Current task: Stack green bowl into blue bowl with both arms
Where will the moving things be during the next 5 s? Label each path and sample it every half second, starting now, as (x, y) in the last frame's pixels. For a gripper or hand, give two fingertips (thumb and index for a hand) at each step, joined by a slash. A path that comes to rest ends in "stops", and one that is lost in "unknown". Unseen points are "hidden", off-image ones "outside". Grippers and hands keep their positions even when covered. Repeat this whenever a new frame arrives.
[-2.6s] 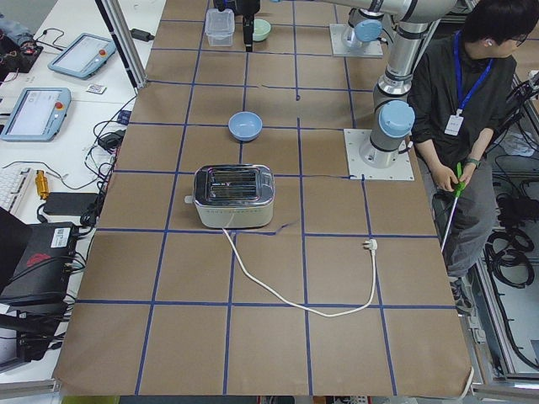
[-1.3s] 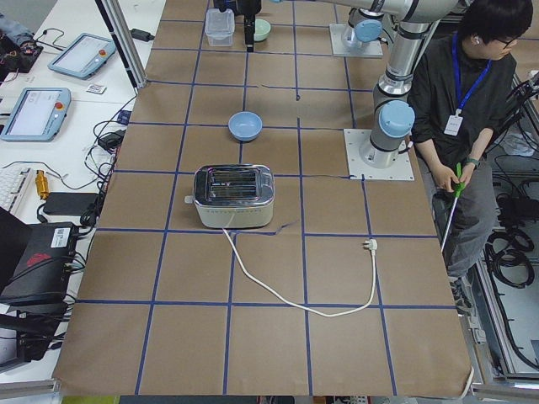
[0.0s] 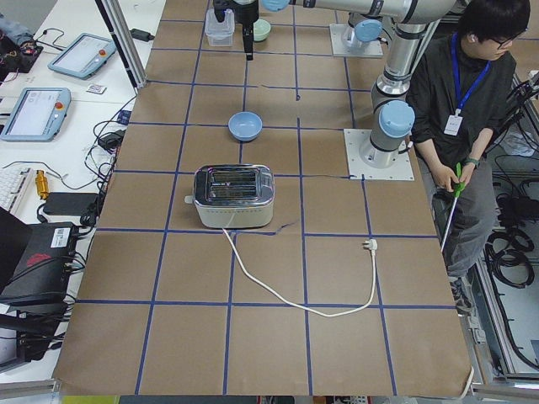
blue bowl: (245, 126) (245, 126) (245, 126) (245, 125) (244, 124) (244, 116) (242, 96) (241, 78) stops
green bowl: (258, 29) (258, 29) (258, 29) (258, 29) (258, 29) (258, 29) hidden hidden hidden hidden (251, 13)
right gripper: (250, 61)/(249, 56) (242, 93)/(240, 88) (237, 116)/(235, 109) (239, 118)/(237, 112) (243, 114)/(240, 111) (244, 105)/(242, 102) (243, 86)/(241, 83) (241, 68)/(240, 66) (243, 68)/(242, 65) (247, 57)/(247, 53) (252, 46)/(252, 42)
left gripper: outside outside (260, 6)/(257, 3) (259, 13)/(256, 9) (257, 22)/(255, 19) (256, 29)/(254, 25) (256, 31)/(254, 27) (255, 32)/(254, 29) (255, 30)/(254, 28) (252, 25)/(250, 23) (249, 20)/(247, 17)

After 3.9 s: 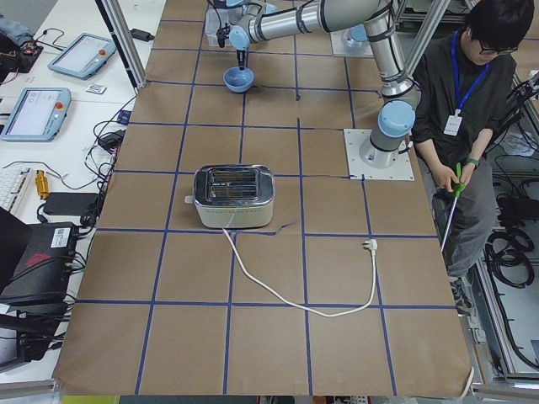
green bowl: hidden hidden (251, 13) (245, 20) (237, 32) (233, 48) (234, 56) (236, 62) (238, 69) (238, 75) (238, 77)
right gripper: (242, 71)/(241, 67) (246, 59)/(246, 56) (251, 48)/(251, 44) (252, 49)/(252, 45) (251, 56)/(250, 52) (252, 60)/(251, 56) stops
left gripper: (255, 31)/(254, 29) (252, 26)/(251, 24) (249, 21)/(248, 18) (243, 29)/(241, 26) (236, 42)/(233, 39) (231, 58)/(228, 55) (231, 67)/(229, 63) (233, 73)/(231, 70) (233, 78)/(230, 74) (231, 79)/(227, 75) (219, 64)/(216, 58)
hand on the left: (458, 182)/(453, 190) (459, 182)/(453, 190) (459, 182)/(453, 190) (459, 182)/(453, 190) (459, 182)/(453, 190) (458, 182)/(452, 191) (459, 181)/(453, 191) (459, 180)/(454, 191) (461, 178)/(454, 191) (463, 174)/(455, 192) (467, 176)/(458, 195)

